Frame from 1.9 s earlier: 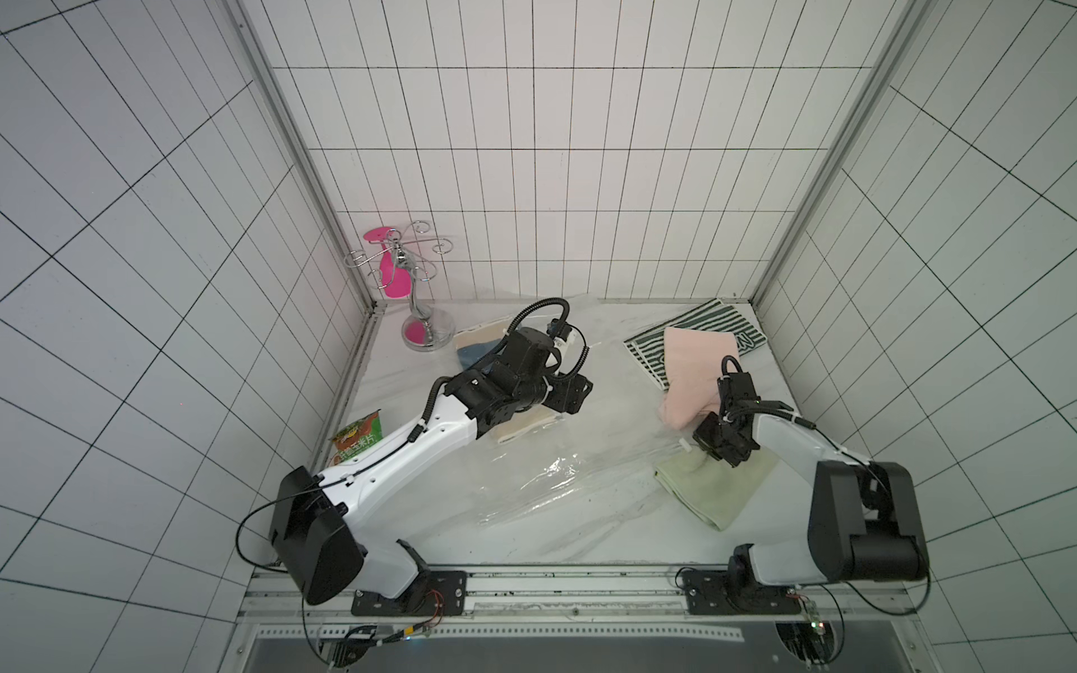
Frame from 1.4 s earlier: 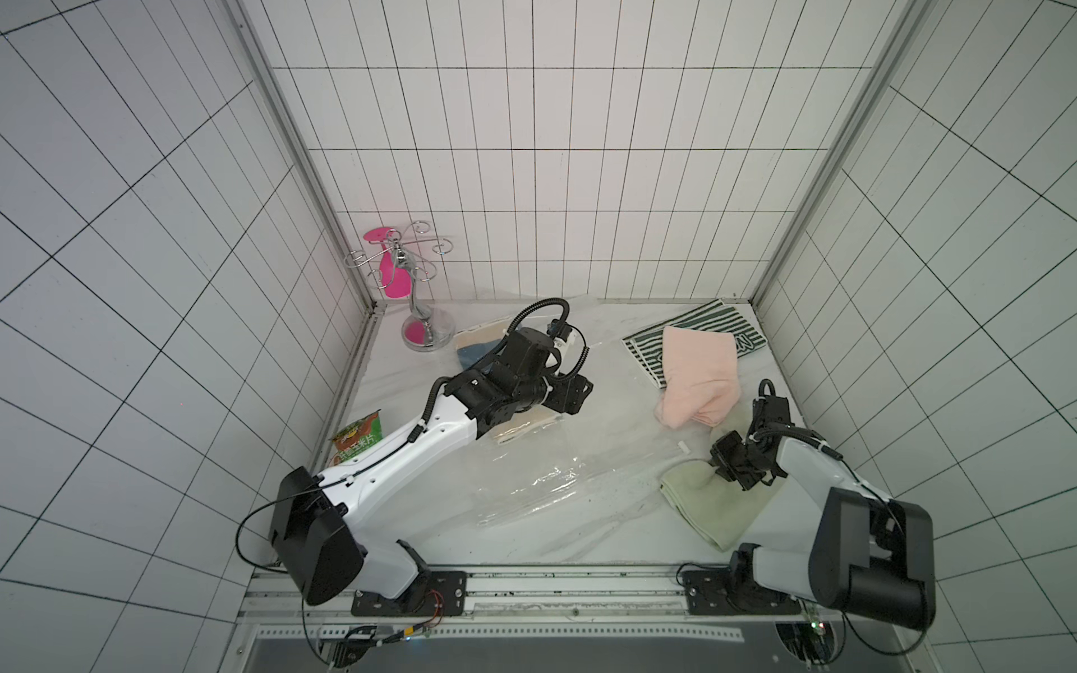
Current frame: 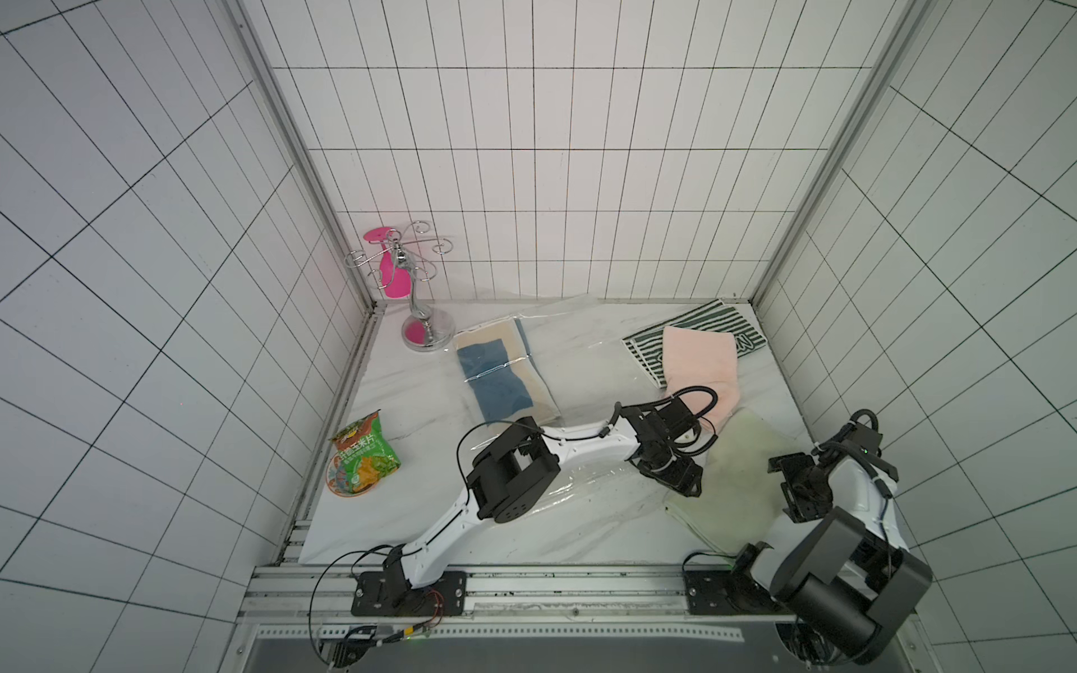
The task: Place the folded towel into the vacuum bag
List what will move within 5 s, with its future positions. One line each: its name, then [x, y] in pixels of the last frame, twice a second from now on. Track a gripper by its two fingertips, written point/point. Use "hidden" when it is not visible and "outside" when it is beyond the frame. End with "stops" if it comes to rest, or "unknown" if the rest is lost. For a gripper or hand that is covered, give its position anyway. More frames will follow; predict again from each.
light green towel: [735, 481] [733, 481] [718, 482] [704, 482] [701, 481] [704, 484] [709, 488] [714, 486] [715, 486] [710, 482] [685, 481]
robot's left gripper: [673, 483]/[701, 497] [691, 497]/[692, 498] [680, 486]/[681, 487] [680, 489]/[681, 490] [682, 490]/[683, 491] [684, 477]/[698, 485] [606, 442]/[634, 463] [567, 454]/[595, 492] [568, 451]/[590, 488] [577, 450]/[580, 454] [567, 410]/[568, 410]
robot's right gripper: [771, 473]/[784, 509] [769, 486]/[770, 490] [738, 459]/[741, 462] [699, 439]/[714, 453] [693, 440]/[717, 457] [709, 453]/[716, 458] [704, 449]/[730, 469] [707, 455]/[728, 471] [707, 455]/[728, 471] [717, 462]/[725, 469] [701, 452]/[702, 453]

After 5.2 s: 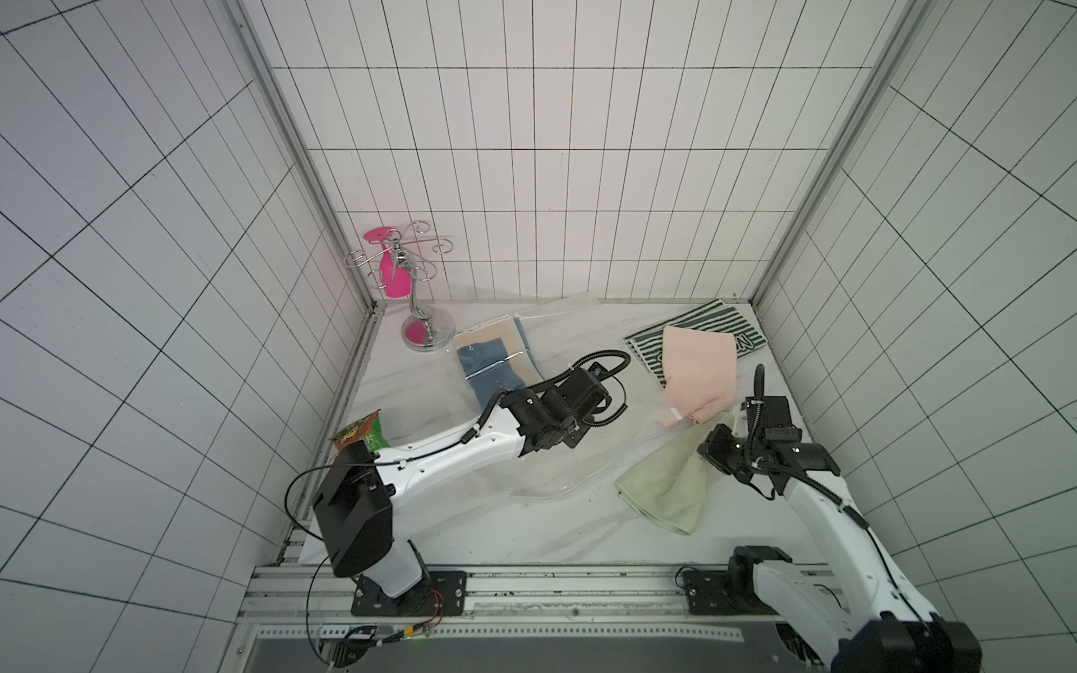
light green towel: [673, 481] [671, 489] [671, 481] [673, 478] [671, 476] [670, 473] [666, 490] [627, 495] [585, 485] [566, 462] [570, 455]
robot's left gripper: [569, 410]/[570, 410] [569, 408]/[569, 408] [560, 402]/[560, 402] [557, 401]/[558, 401] [555, 399]/[555, 399] [554, 392]/[555, 392] [553, 384]/[553, 384] [549, 376]/[550, 376] [552, 361]/[552, 362] [553, 366]/[553, 366] [561, 380]/[561, 380]
robot's right gripper: [699, 450]/[701, 451] [701, 472]/[707, 477] [670, 447]/[697, 464] [668, 454]/[693, 466] [678, 454]/[680, 455] [689, 444]/[691, 445] [666, 466]/[668, 465] [622, 469]/[624, 468] [580, 452]/[582, 451] [550, 421]/[551, 420] [554, 425]/[555, 424]

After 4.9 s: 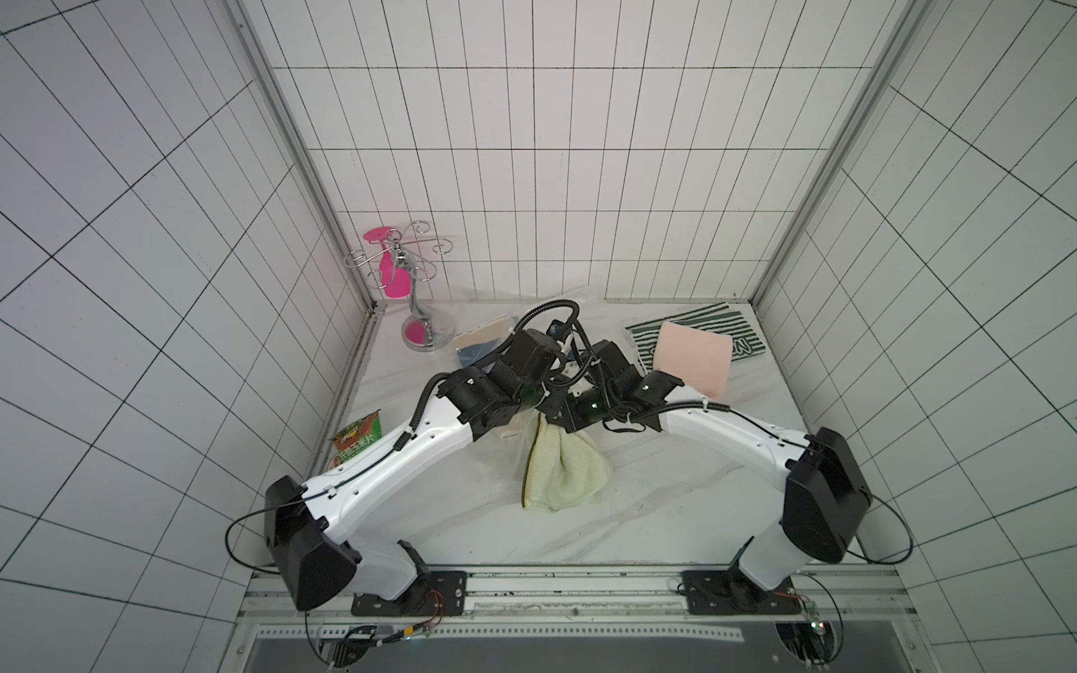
light green towel: [562, 453] [604, 467] [615, 476] [611, 483] [606, 486] [606, 485] [616, 485] [628, 491] [562, 451] [547, 426] [537, 414]
robot's right gripper: [548, 419]/[549, 419] [605, 443]/[607, 443] [603, 462]/[624, 453] [580, 479]/[609, 464] [574, 477]/[606, 462] [596, 467]/[600, 465] [603, 468]/[607, 466] [613, 475]/[617, 473] [541, 424]/[545, 422] [529, 392]/[532, 390] [513, 379]/[516, 378]

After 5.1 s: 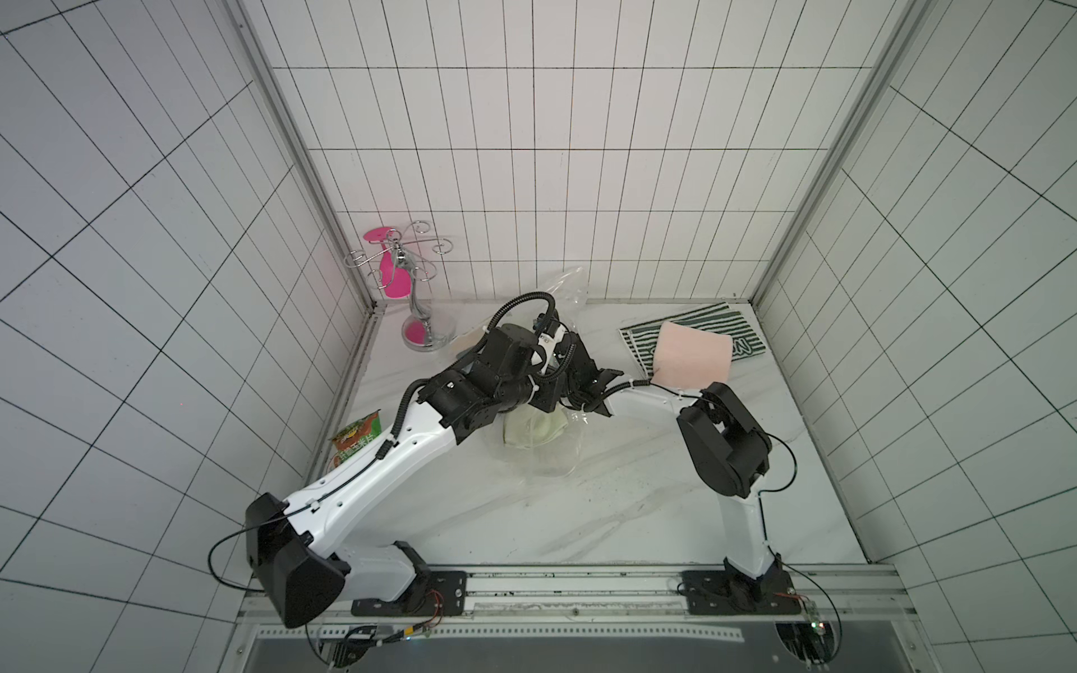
light green towel: [535, 412] [528, 405] [524, 402] [530, 413] [536, 422] [537, 424] [543, 426] stops
clear plastic vacuum bag: [533, 379] [527, 374] [524, 374] [533, 384] [542, 397] [543, 397] [547, 395] [550, 395] stops
robot's left gripper: [564, 379]/[565, 379] [565, 374]/[565, 374] [556, 377]/[556, 377] [573, 390]/[573, 390] [577, 413]/[578, 413] [578, 416]/[578, 416] [579, 415]/[579, 416] [584, 419]/[584, 419] [587, 417]/[587, 417] [577, 400]/[577, 400] [583, 397]/[583, 397]
robot's right gripper: [514, 377]/[517, 376] [501, 366]/[504, 364] [503, 392]/[529, 381] [544, 415]/[567, 408] [546, 432]/[560, 434] [548, 436]/[549, 436] [566, 411]/[568, 411] [586, 398]/[588, 398] [585, 403]/[604, 404] [577, 428]/[595, 427] [564, 429]/[575, 428]

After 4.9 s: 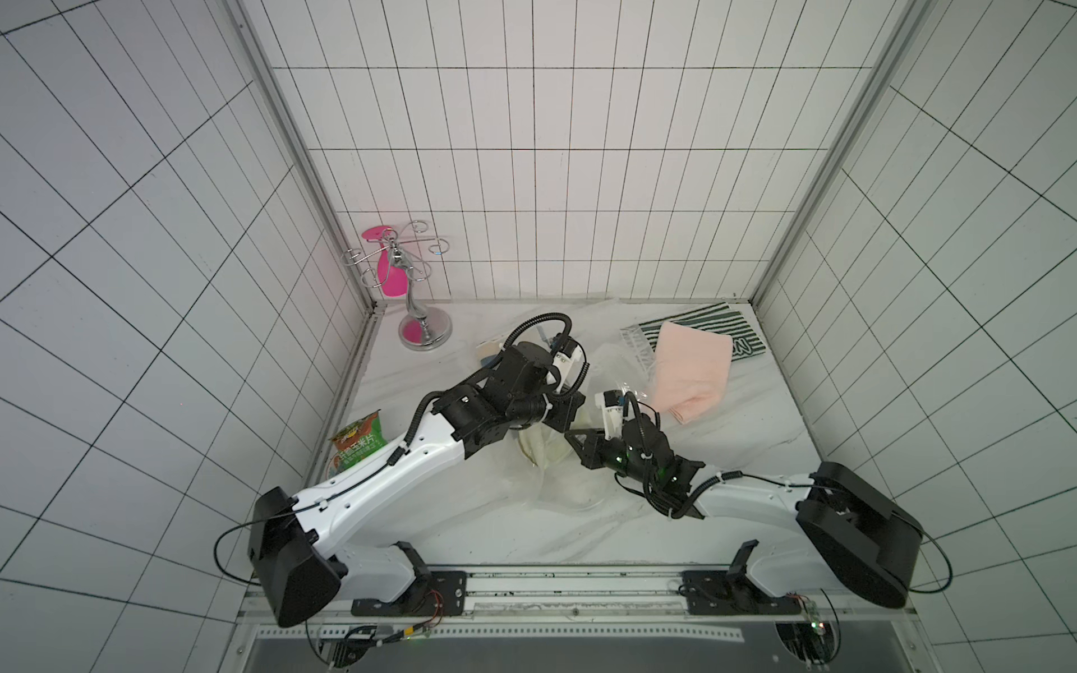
light green towel: [549, 427] [552, 419] [548, 420] [544, 422] [542, 422] [542, 422] [542, 422] [545, 421] [540, 417] [528, 405] [536, 420]
robot's left gripper: [583, 399]/[583, 399] [580, 366]/[580, 366] [599, 377]/[599, 378] [599, 384]/[599, 384] [590, 378]/[591, 378] [596, 377]/[596, 377] [592, 381]/[593, 381] [594, 378]/[595, 378] [596, 389]/[596, 389] [597, 391]/[597, 391] [575, 389]/[575, 390]
robot's right gripper: [565, 433]/[569, 433] [566, 449]/[583, 444] [570, 439]/[571, 439] [541, 391]/[542, 391] [518, 411]/[519, 411] [523, 409]/[528, 409] [520, 410]/[529, 412] [514, 388]/[532, 388] [503, 391]/[509, 390] [490, 369]/[497, 367] [497, 393]/[514, 392]

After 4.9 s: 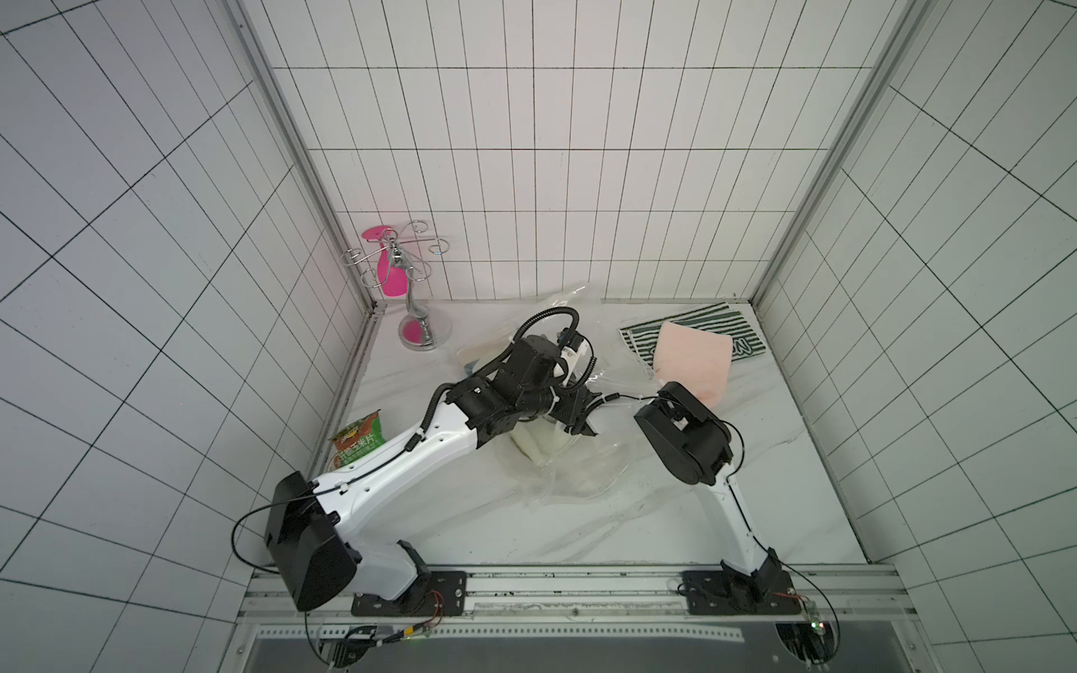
robot's left gripper: [585, 392]/[586, 393] [572, 386]/[573, 386] [569, 384]/[570, 384] [572, 379]/[573, 379] [572, 384]/[573, 384] [586, 403]/[587, 404] [591, 414]/[593, 415] [586, 412]/[588, 413] [567, 407]/[570, 408] [556, 394]/[558, 395] [556, 408]/[558, 408]
robot's right gripper: [489, 387]/[507, 385] [520, 406]/[537, 408] [520, 410]/[534, 415] [537, 453]/[555, 453] [553, 449]/[579, 439] [578, 453]/[595, 457] [557, 454]/[571, 462] [532, 426]/[533, 426] [542, 450]/[556, 459] [608, 461]/[629, 466] [676, 428]/[701, 441]

